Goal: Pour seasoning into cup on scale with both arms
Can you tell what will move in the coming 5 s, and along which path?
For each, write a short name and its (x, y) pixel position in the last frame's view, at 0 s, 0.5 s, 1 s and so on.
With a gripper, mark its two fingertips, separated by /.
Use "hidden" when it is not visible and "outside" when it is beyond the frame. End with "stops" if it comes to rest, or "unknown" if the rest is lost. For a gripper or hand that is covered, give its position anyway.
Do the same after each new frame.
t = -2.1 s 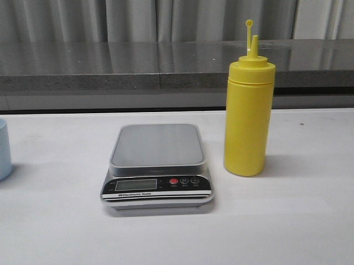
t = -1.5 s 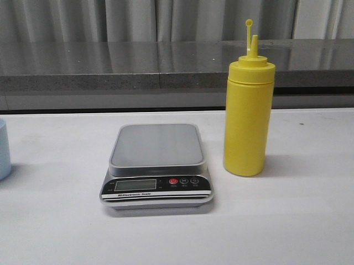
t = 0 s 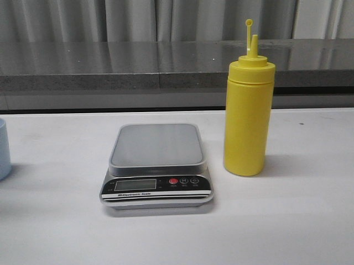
light blue cup: (1, 148) (1, 148) (1, 148) (2, 142) (17, 108) (68, 92) (139, 98) (148, 116) (149, 116) (151, 116) (153, 116)
robot's left gripper: outside outside outside outside outside (62, 55)/(64, 55) (134, 79)/(136, 79) (145, 99)/(147, 99) (148, 97)/(150, 97) (136, 96)/(165, 95) (116, 55)/(149, 53)

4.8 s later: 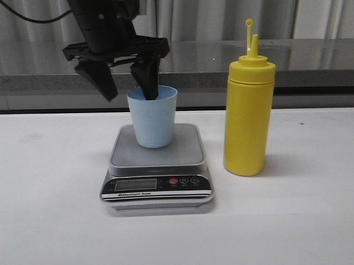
robot's left gripper: (130, 86)/(163, 84) (41, 27)/(76, 22) outside outside stops
robot's right gripper: outside outside outside outside outside outside outside outside outside outside (328, 78)/outside

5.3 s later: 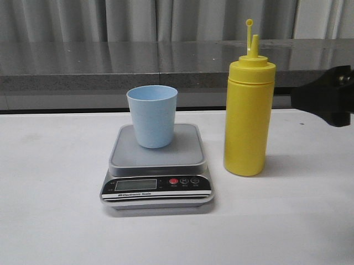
yellow squeeze bottle: (248, 114) (248, 114) (248, 114) (248, 114) (249, 114) (249, 113) (248, 113) (249, 113) (249, 113) (246, 96) (243, 76)
robot's right gripper: (315, 90)/outside (278, 124)/(312, 118) (266, 130)/(297, 124) (254, 111)/(285, 106) (248, 102)/(278, 97) (245, 110)/(275, 105) (244, 121)/(273, 117) (245, 120)/(271, 117) (243, 122)/(269, 118) (240, 104)/(264, 89) (241, 91)/(258, 66)

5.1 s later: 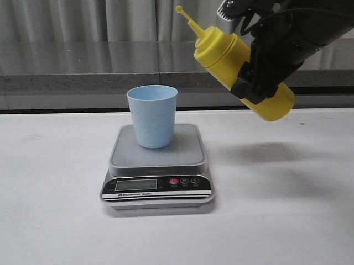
yellow squeeze bottle: (242, 72) (239, 68) (232, 73) (225, 69) (222, 61) (220, 55) (245, 25) (256, 33) (270, 65) (262, 87) (255, 106)
robot's right gripper: (241, 88)/(256, 62) (239, 76)/(246, 43) (233, 93)/(231, 60) (236, 83)/(228, 51) (232, 75)/(222, 43) (227, 74)/(225, 39) (242, 33)/(262, 5) (249, 42)/(275, 31) (266, 71)/(296, 63) (257, 94)/(285, 87) (250, 113)/(277, 107)

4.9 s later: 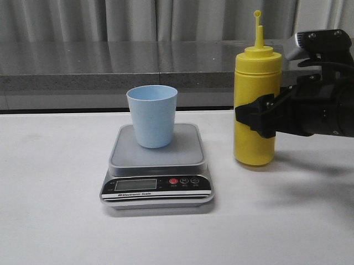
robot's right gripper: (251, 112)/(278, 105) (249, 118)/(276, 112) (248, 119)/(275, 112) (246, 119)/(275, 112) (249, 125)/(279, 117) (254, 123)/(285, 118) (267, 127)/(299, 122) (307, 95)/(346, 91) outside outside outside

